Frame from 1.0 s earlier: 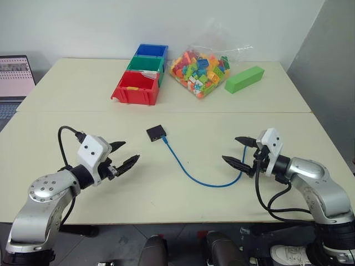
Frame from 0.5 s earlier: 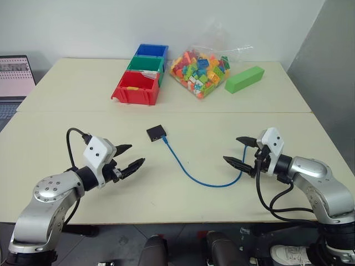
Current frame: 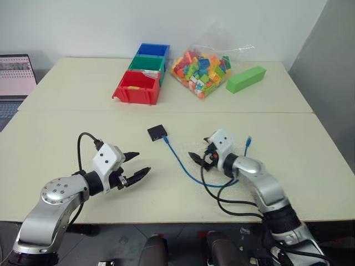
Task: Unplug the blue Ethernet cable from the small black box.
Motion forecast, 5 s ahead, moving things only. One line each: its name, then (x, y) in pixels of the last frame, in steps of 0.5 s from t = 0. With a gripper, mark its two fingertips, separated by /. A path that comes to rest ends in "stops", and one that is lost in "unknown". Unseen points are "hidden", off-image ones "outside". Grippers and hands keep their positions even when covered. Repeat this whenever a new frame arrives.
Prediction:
small black box: (156, 133) (156, 133) (157, 133) (160, 134) (163, 153) (158, 154) (159, 154) (161, 157) (165, 161) (167, 166) (170, 166)
blue Ethernet cable: (207, 166) (207, 166) (208, 165) (213, 164) (231, 161) (233, 160) (235, 161) (236, 163) (237, 166) (238, 168) (239, 168)
left gripper: (140, 153)/(151, 168) (128, 159)/(139, 173) (128, 158)/(139, 172) (135, 155)/(145, 167) (154, 154)/(160, 163) (157, 155)/(163, 163) (157, 155)/(162, 162) (158, 157)/(162, 163) (160, 161)/(163, 165) (162, 166)/(164, 170) (165, 167)/(167, 171)
right gripper: (204, 139)/(189, 152) (170, 140)/(161, 147) (168, 136)/(164, 140) (171, 136)/(169, 139) (179, 146)/(179, 150) (175, 145)/(175, 150) (176, 144)/(176, 153) (177, 144)/(178, 160) (180, 142)/(179, 164) (180, 156)/(177, 168) (181, 155)/(178, 167)

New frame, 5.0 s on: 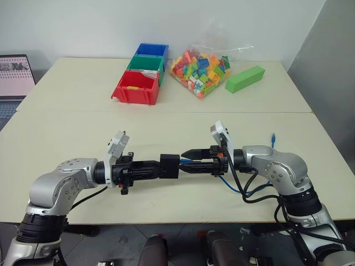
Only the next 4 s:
small black box: (170, 166) (170, 166) (170, 167) (165, 170) (159, 157) (155, 144) (128, 115) (129, 120) (125, 121)
blue Ethernet cable: (239, 168) (239, 168) (240, 169) (246, 171) (256, 153) (259, 154) stops
left gripper: (165, 167)/(167, 171) (165, 167)/(167, 171) (165, 168)/(168, 172) (161, 170)/(163, 175) (155, 158)/(158, 162) (152, 145)/(155, 149) (125, 115)/(132, 118) (125, 120)/(134, 125) (113, 138)/(131, 142)
right gripper: (181, 155)/(178, 167) (181, 160)/(181, 164) (183, 161)/(182, 166) (196, 160)/(195, 165) (217, 122)/(215, 125) (226, 112)/(217, 119) (193, 125)/(181, 146) (193, 124)/(180, 143) (199, 131)/(185, 150)

